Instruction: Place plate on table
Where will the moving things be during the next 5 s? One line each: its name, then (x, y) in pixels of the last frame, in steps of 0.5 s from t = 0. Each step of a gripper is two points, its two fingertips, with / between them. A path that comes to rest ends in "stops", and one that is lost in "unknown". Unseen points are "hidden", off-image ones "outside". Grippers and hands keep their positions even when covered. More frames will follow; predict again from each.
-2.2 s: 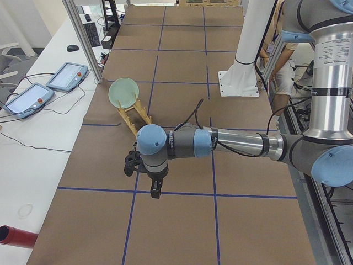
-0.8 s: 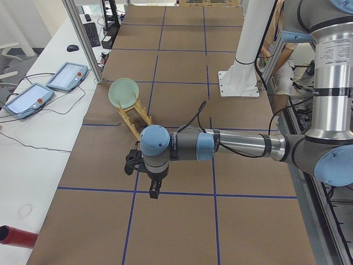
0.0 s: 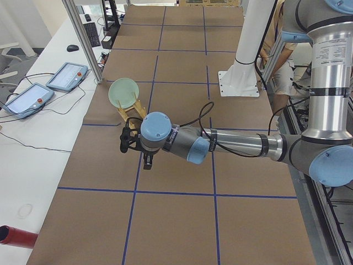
pale green plate: (124, 93) (124, 93) (124, 93) (124, 93) (124, 93) (124, 93) (123, 87) (122, 75) (129, 71) (152, 81) (175, 92)
black robot gripper: (147, 169)/(148, 165) (140, 134)/(142, 130) (133, 111)/(135, 108) (126, 90)/(128, 87) (127, 88)/(128, 85) (128, 86)/(130, 84) (129, 80)/(130, 78) (129, 68)/(131, 66) (135, 63)/(136, 62) (152, 74)/(153, 72) (170, 84)/(171, 82)

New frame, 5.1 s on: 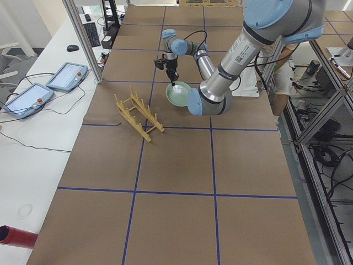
pale green plate: (179, 94) (181, 99) (183, 104) stops
black robot gripper: (173, 86)/(174, 84) (166, 92)/(166, 90) (157, 101)/(157, 98) (130, 129)/(132, 127) (109, 156)/(113, 155) (125, 178)/(127, 175) (140, 199)/(142, 195) (146, 202)/(147, 198) (147, 197)/(148, 193) stops

